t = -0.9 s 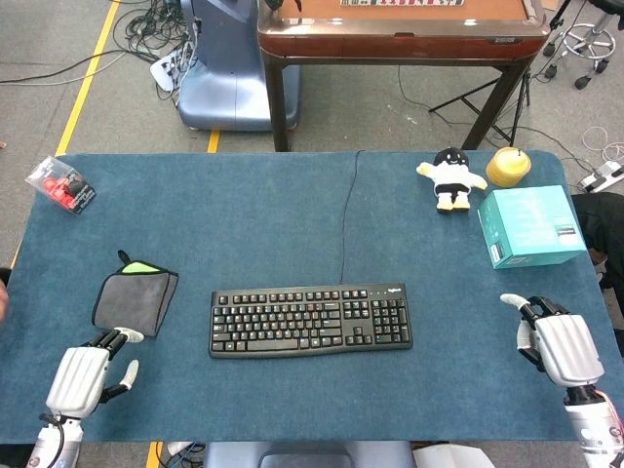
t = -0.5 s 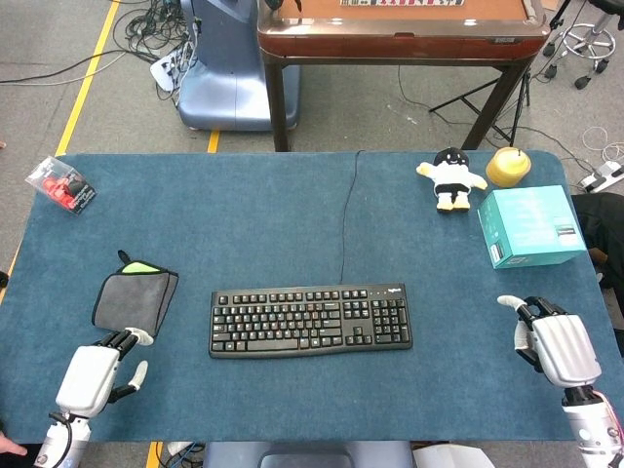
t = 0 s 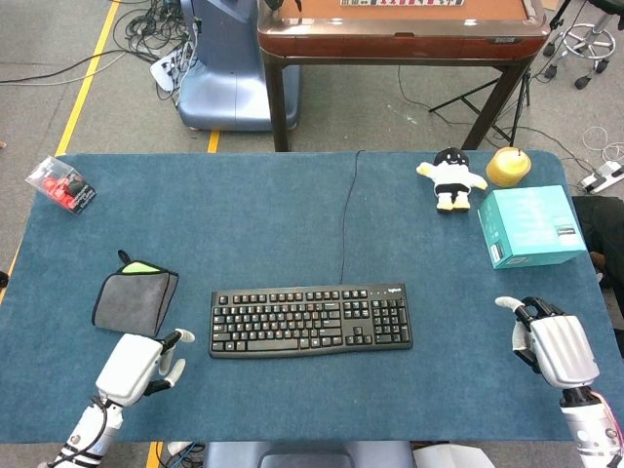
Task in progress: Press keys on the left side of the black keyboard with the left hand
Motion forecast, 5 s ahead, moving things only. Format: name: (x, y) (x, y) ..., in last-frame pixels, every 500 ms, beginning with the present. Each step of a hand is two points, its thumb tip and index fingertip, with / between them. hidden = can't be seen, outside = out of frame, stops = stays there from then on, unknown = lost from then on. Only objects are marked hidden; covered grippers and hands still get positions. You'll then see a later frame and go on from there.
left robot hand: (182, 361)/(193, 338) (220, 370)/(240, 332) (241, 368)/(262, 330) (256, 359)/(278, 323) (256, 350)/(276, 314) (246, 344)/(264, 309) (239, 344)/(256, 310) (237, 344)/(255, 311) (240, 343)/(258, 309) (220, 345)/(238, 306) (173, 363)/(179, 340)
right robot hand: (519, 324)/(497, 301) (515, 324)/(493, 301) (517, 324)/(495, 302) (518, 324)/(497, 301) (520, 323)/(498, 301) (519, 323)/(498, 300) (519, 323)/(497, 300) (519, 323)/(496, 300) (519, 323)/(496, 300) (516, 324)/(494, 302) (504, 328)/(482, 308)

